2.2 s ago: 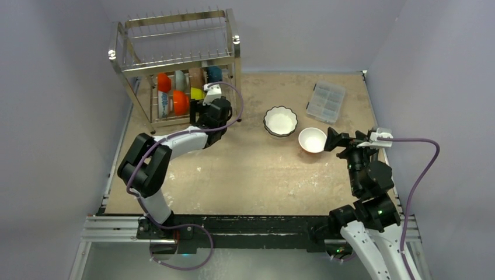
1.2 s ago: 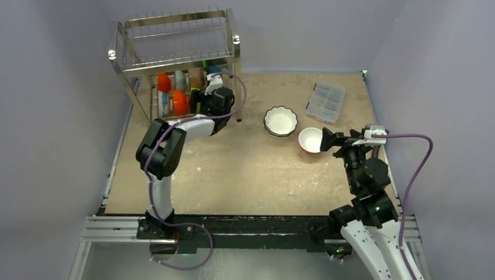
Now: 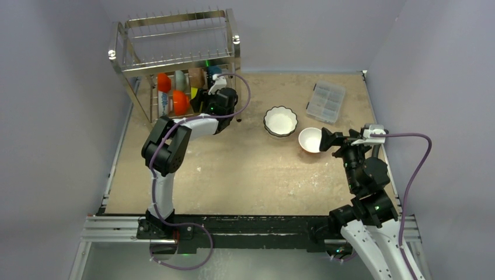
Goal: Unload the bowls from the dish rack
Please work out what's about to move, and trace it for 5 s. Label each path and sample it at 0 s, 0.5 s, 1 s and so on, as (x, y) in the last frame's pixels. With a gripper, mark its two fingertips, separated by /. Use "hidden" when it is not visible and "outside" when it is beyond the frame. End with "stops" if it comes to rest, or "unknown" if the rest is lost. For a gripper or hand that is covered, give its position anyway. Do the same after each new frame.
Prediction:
yellow-green bowl: (197, 98) (196, 98) hidden hidden (208, 108) (224, 125) (241, 149) (245, 156) (248, 159) (250, 160) (252, 160)
robot's left gripper: (191, 100)/(203, 100) (191, 100)/(203, 99) (191, 99)/(204, 99) (193, 99)/(208, 100) (202, 109)/(217, 113) (217, 125)/(230, 133) (235, 145)/(244, 156) (245, 154)/(250, 163) (251, 160)/(252, 167) (254, 162)/(254, 168) (256, 162)/(255, 168)
robot's right gripper: (323, 127)/(349, 128) (323, 127)/(349, 128) (323, 127)/(349, 128) (323, 128)/(348, 128) (317, 128)/(342, 127) (303, 128)/(326, 126) (285, 140)/(304, 136) (278, 143)/(295, 138) (263, 148)/(279, 141) (256, 155)/(271, 147) (255, 160)/(262, 155)

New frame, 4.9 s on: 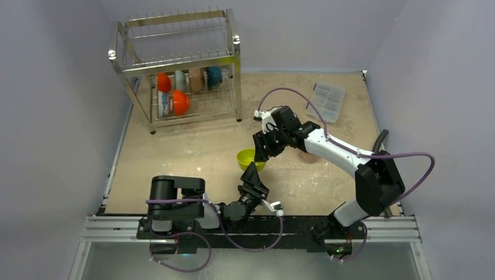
yellow-green bowl: (251, 160) (253, 160) (257, 153) (262, 141) (284, 132) (301, 131) (314, 131) (312, 136) stops
robot's left gripper: (256, 162)/(255, 168) (259, 164)/(258, 170) (257, 161)/(258, 168) (242, 157)/(248, 168) (229, 152)/(245, 165) (211, 146)/(232, 156) (198, 146)/(222, 150) (200, 148)/(223, 152) (201, 148)/(224, 153) (202, 149)/(224, 153) (200, 141)/(223, 142)
robot's right gripper: (255, 160)/(264, 154) (257, 154)/(258, 154) (263, 146)/(264, 146) (271, 132)/(272, 132) (295, 128)/(295, 128) (314, 131)/(315, 131) (327, 134)/(327, 134) (324, 138)/(326, 139) (321, 135)/(328, 139) (316, 128)/(331, 136) (311, 120)/(331, 127)

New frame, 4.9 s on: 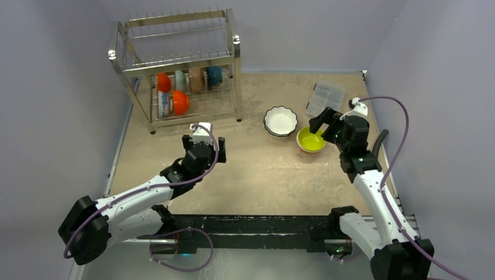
robot's left gripper: (200, 144)/(223, 145) (189, 129)/(212, 127) (181, 115)/(205, 113) (175, 108)/(197, 107) (174, 103)/(194, 101) (174, 103)/(192, 100) (171, 102)/(188, 99) stops
robot's right gripper: (311, 120)/(331, 127) (318, 116)/(341, 119) (325, 124)/(351, 127) (325, 126)/(350, 129) (323, 126)/(348, 129) stops

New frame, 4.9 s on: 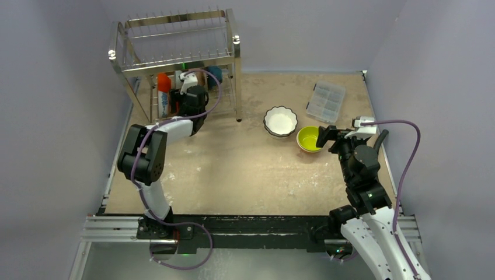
orange bowl: (179, 100) (182, 98) (192, 104) (206, 119) (215, 140) (222, 153) (229, 162) (239, 165) (242, 166) (244, 167) (245, 169)
robot's left gripper: (171, 101)/(186, 98) (175, 97)/(190, 95) (187, 103)/(202, 105) (199, 116)/(214, 120) (213, 137)/(224, 145) (224, 152)/(232, 160) (235, 163)/(236, 170) (246, 167)/(246, 174) (250, 168)/(249, 175) (251, 168)/(249, 175) (255, 171)/(254, 177)
robot's right gripper: (321, 126)/(346, 128) (321, 126)/(346, 128) (322, 126)/(347, 128) (321, 127)/(346, 127) (317, 126)/(342, 126) (309, 123)/(334, 122) (291, 132)/(312, 129) (270, 145)/(287, 140) (252, 154)/(266, 146) (245, 167)/(255, 160) (247, 166)/(249, 165)

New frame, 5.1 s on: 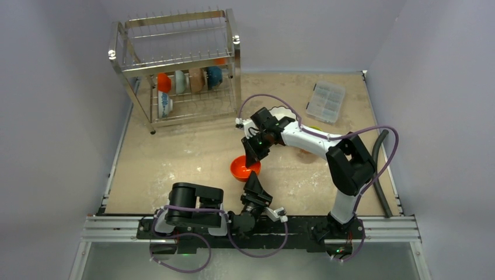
orange bowl: (245, 169) (246, 163) (253, 144) (274, 127) (295, 130) (309, 130) (310, 135) stops
robot's left gripper: (255, 171)/(254, 177) (254, 169)/(253, 175) (245, 167)/(247, 177) (233, 156)/(247, 168) (218, 145)/(237, 157) (195, 140)/(218, 144) stops
robot's right gripper: (248, 165)/(249, 164) (250, 157)/(252, 156) (257, 136)/(259, 135) (285, 123)/(287, 123) (306, 129)/(308, 129) (320, 130)/(323, 131) (320, 136)/(323, 138) (319, 134)/(326, 138) (323, 136)/(328, 138) (325, 142)/(325, 143) (322, 140)/(325, 142)

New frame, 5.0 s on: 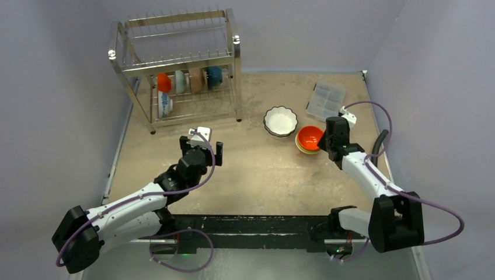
robot's left gripper: (197, 142)/(220, 146) (193, 139)/(216, 141) (182, 131)/(206, 129) (169, 119)/(192, 116) (156, 107)/(177, 106) (155, 104)/(175, 105) stops
robot's right gripper: (322, 140)/(325, 142) (318, 126)/(331, 132) (322, 118)/(343, 126) (321, 120)/(345, 125) (321, 127)/(346, 129) stops

